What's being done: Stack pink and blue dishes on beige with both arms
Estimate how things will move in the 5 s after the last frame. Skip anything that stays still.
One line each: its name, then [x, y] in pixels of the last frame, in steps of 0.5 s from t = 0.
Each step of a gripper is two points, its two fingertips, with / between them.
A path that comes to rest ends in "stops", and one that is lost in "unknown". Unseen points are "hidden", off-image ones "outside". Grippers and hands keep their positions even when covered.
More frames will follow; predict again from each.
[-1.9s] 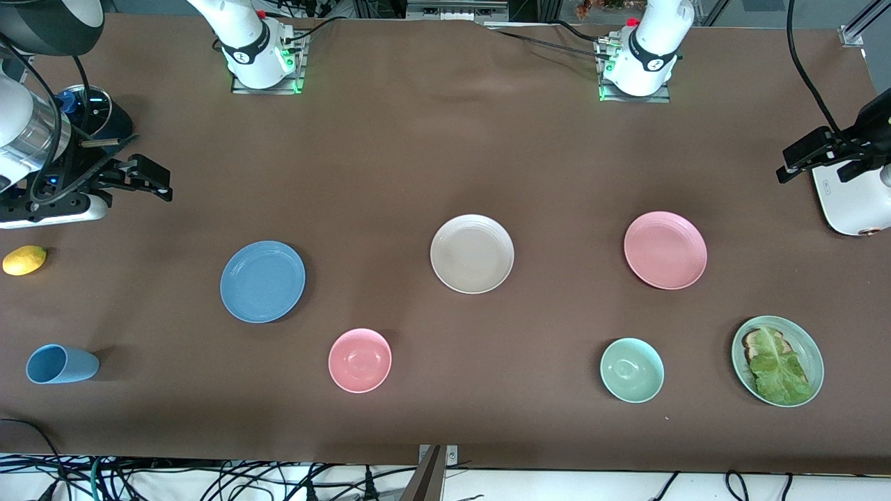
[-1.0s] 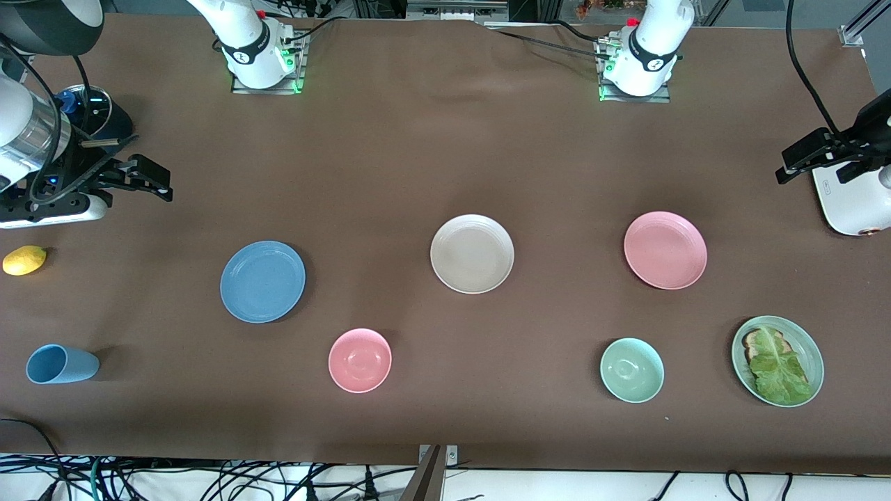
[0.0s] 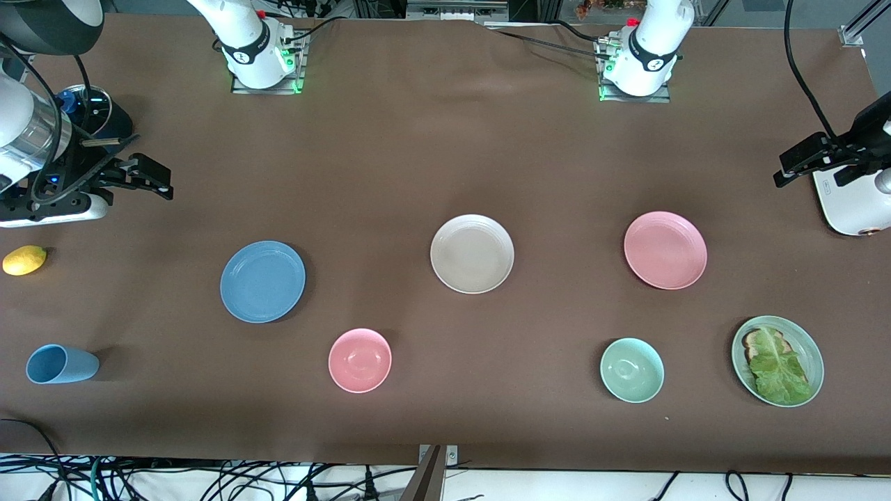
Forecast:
pink plate: [665, 250] [665, 250] [665, 250] [665, 250] [665, 250] [665, 250] [665, 250] [665, 250] [665, 250] [664, 245] [646, 249]
robot's left gripper: [778, 181]/[834, 180] [778, 181]/[834, 181] [778, 182]/[834, 181] [779, 182]/[835, 181] [776, 187]/[832, 186] [740, 220]/[788, 218] [708, 249]/[749, 247] [699, 251]/[735, 254] [691, 240]/[723, 244] [697, 241]/[704, 242] [692, 245]/[694, 246]

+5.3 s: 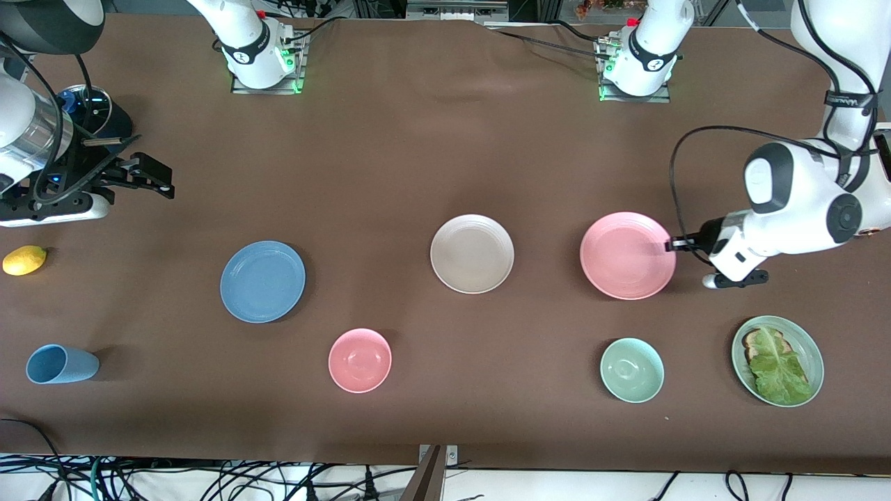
pink plate: [628, 256] [555, 245] [491, 237] [482, 244] [473, 252] [466, 257] stops
robot's left gripper: [668, 247]/[670, 247] [591, 230]/[593, 230] [525, 222]/[527, 222] [509, 231]/[511, 230] [507, 245]/[514, 242] [513, 258]/[544, 245] [569, 270]/[604, 256] [628, 272]/[666, 266] [681, 257]/[721, 252] [715, 241]/[759, 235] [751, 214]/[799, 207]
robot's right gripper: [115, 199]/[170, 194] [115, 199]/[170, 194] [115, 199]/[170, 194] [115, 199]/[169, 194] [115, 199]/[169, 194] [115, 199]/[170, 194] [116, 199]/[170, 194] [114, 199]/[168, 194] [115, 203]/[169, 199] [141, 237]/[189, 233] [172, 273]/[215, 269]

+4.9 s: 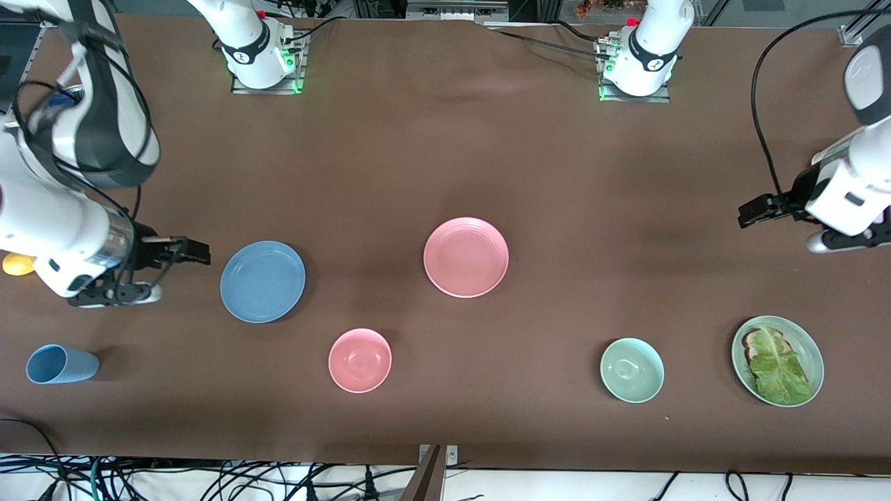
blue plate: [263, 281] [263, 281] [263, 281] [263, 281] [263, 281] [264, 286] [267, 289] [280, 284] [293, 279] [352, 261] [418, 244]
robot's left gripper: [743, 222]/[792, 215] [769, 198]/[821, 192] [760, 192]/[815, 188] stops
robot's right gripper: [162, 263]/[206, 259] [183, 284]/[224, 281] [196, 296]/[233, 292] [207, 295]/[232, 292] [214, 294]/[230, 292] [220, 293]/[225, 292] [222, 293]/[223, 293] [220, 290]/[221, 290] [240, 284]/[241, 284] [296, 267]/[297, 267] [377, 235]/[378, 235]

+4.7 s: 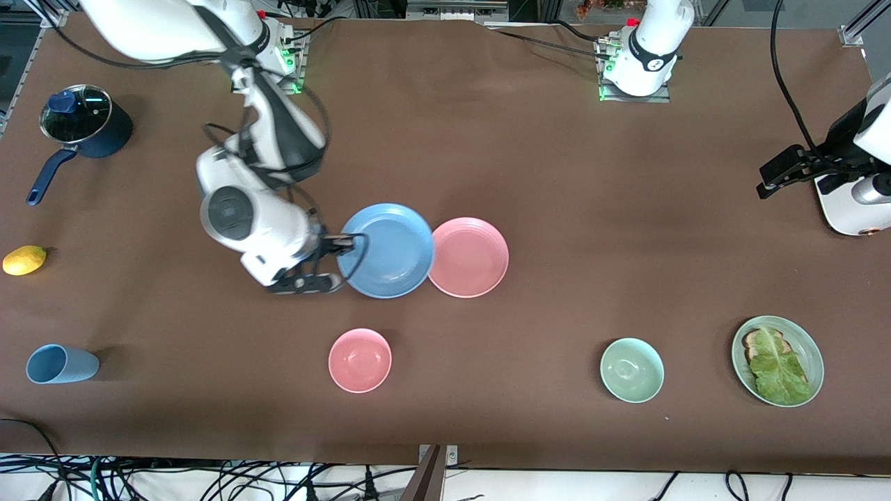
blue plate: [386, 250] [441, 239] [456, 242] [466, 245] [467, 249] stops
robot's right gripper: [334, 252]/[336, 252] [395, 233]/[397, 233] [415, 235]/[417, 235] [423, 237]/[424, 237] [424, 240]/[425, 240] [423, 242]/[428, 243] [423, 245]/[429, 246] [377, 267]/[400, 268] [270, 269]/[315, 266] [166, 207]/[218, 203] [98, 172]/[152, 169]

